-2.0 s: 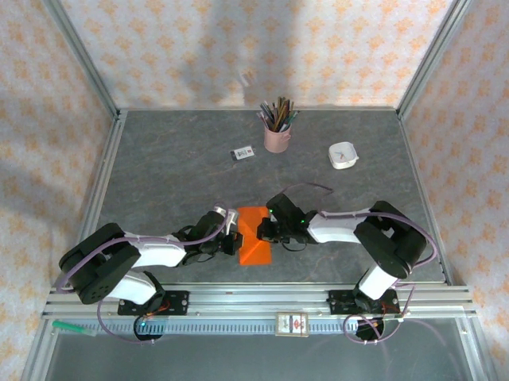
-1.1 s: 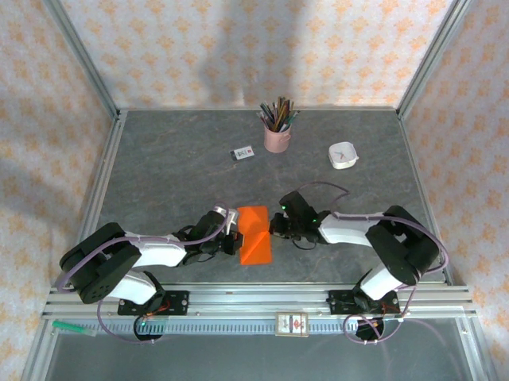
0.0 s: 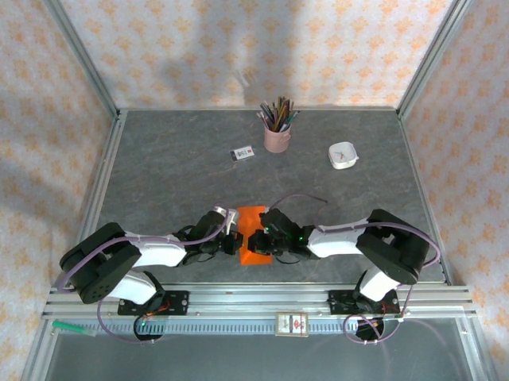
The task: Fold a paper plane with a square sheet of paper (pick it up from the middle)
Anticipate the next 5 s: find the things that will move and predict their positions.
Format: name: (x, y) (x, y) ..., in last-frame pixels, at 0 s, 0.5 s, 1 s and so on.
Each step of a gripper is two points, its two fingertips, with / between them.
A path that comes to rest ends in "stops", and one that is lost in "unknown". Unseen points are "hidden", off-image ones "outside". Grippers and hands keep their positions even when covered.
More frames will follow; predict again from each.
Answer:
robot's right gripper: (249, 245)/(249, 245) (253, 245)/(253, 245) (245, 254)/(245, 254) (245, 257)/(245, 257) (244, 256)/(244, 256) (248, 250)/(248, 250) (251, 249)/(251, 249) (247, 252)/(247, 252) (250, 243)/(250, 243) (255, 243)/(255, 243) (255, 240)/(255, 240)

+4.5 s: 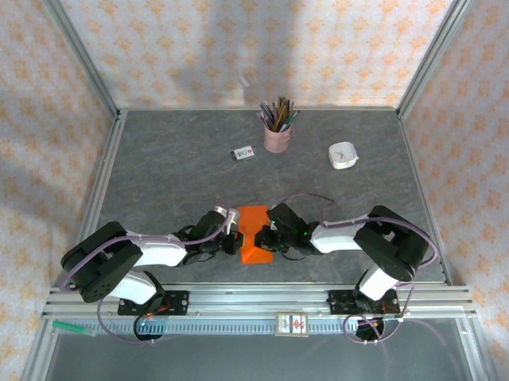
robot's left gripper: (243, 238)/(243, 238) (243, 238)/(243, 238) (243, 238)/(243, 238) (238, 233)/(244, 234) (241, 247)/(241, 247) (245, 254)/(246, 254) stops

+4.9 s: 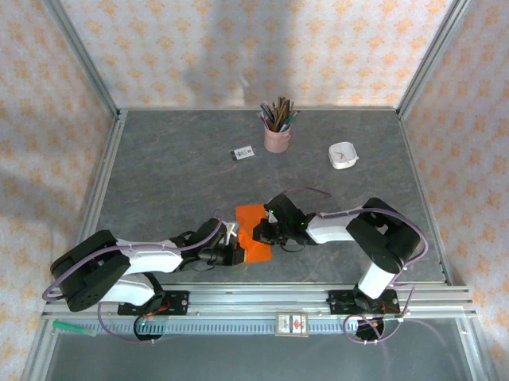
robot's left gripper: (244, 257)/(244, 257) (244, 257)/(244, 257) (245, 256)/(245, 256) (246, 232)/(249, 232) stops
robot's right gripper: (254, 237)/(254, 237) (261, 230)/(261, 230) (273, 217)/(273, 217) (272, 219)/(278, 219) (261, 246)/(271, 248) stops

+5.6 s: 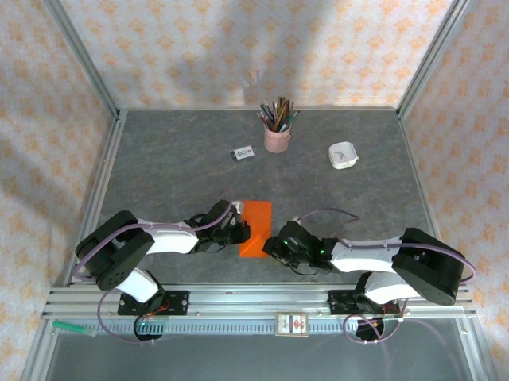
orange paper sheet: (255, 229) (255, 229) (255, 229) (276, 210) (270, 213) (255, 222) (246, 227) stops
robot's left gripper: (250, 233)/(250, 233) (250, 233)/(250, 233) (250, 233)/(250, 233) (251, 211)/(261, 210) (223, 193)/(234, 190) (211, 209)/(222, 205) (227, 213)/(232, 211) (235, 207)/(240, 205) (243, 206)/(248, 205) (243, 209)/(249, 209) (244, 210)/(249, 209)
robot's right gripper: (265, 248)/(272, 253) (264, 250)/(269, 253) (269, 252)/(269, 252) (284, 234)/(284, 234) (278, 216)/(278, 216) (250, 248)/(250, 248) (247, 251)/(247, 251) (243, 250)/(243, 250) (241, 249)/(241, 249) (243, 240)/(243, 240) (245, 239)/(246, 238)

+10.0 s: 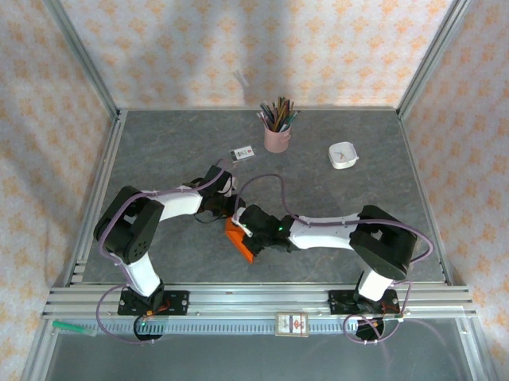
orange paper sheet: (242, 231) (242, 231) (242, 231) (242, 231) (242, 231) (242, 231) (242, 231) (241, 230) (236, 224) stops
robot's left gripper: (239, 212)/(244, 211) (239, 213)/(244, 211) (239, 213)/(244, 212) (239, 213)/(244, 212) (239, 212)/(244, 211) (238, 208)/(244, 206) (222, 211)/(224, 210) (227, 244)/(228, 244) (230, 241)/(230, 241) (236, 242)/(236, 241) (240, 244)/(240, 244)

